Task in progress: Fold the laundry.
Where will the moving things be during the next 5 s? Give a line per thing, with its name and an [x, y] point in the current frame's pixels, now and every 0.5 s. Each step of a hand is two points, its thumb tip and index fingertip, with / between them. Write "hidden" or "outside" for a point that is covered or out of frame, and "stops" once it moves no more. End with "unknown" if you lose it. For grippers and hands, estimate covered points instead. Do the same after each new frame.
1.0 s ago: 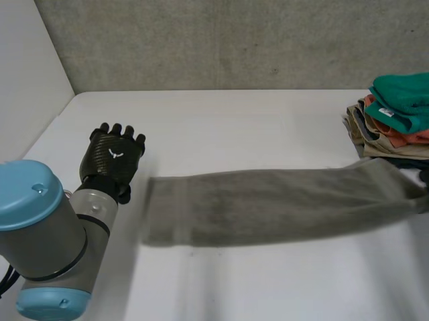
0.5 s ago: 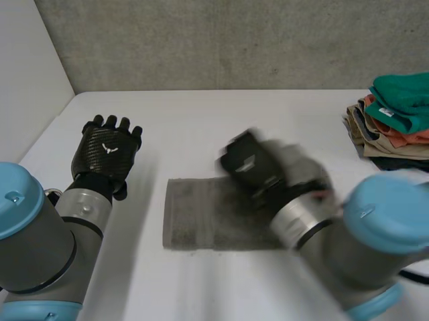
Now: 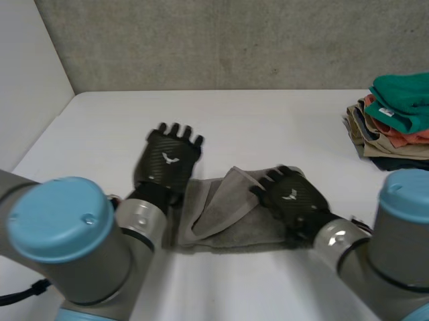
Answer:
grey towel: [235, 211] [234, 210] [234, 209] [235, 211] [228, 213] [227, 219] [227, 219] [227, 219] [226, 214] [217, 200] [280, 161]
left robot hand: [176, 203]/[199, 139] [204, 215]/[225, 159] [167, 199]/[175, 151] [178, 211]/[191, 158] [141, 204]/[156, 137] [217, 196]/[229, 132] [190, 241]/[200, 182] [197, 205]/[217, 137] [199, 197]/[221, 128] [200, 195]/[222, 125] [216, 194]/[246, 121]
right robot hand: [292, 242]/[253, 190] [309, 247]/[280, 197] [308, 238]/[291, 201] [305, 237]/[295, 204] [196, 225]/[184, 206] [270, 213]/[256, 147] [273, 227]/[250, 173] [252, 260]/[216, 205] [242, 252]/[212, 201] [235, 223]/[214, 188] outside

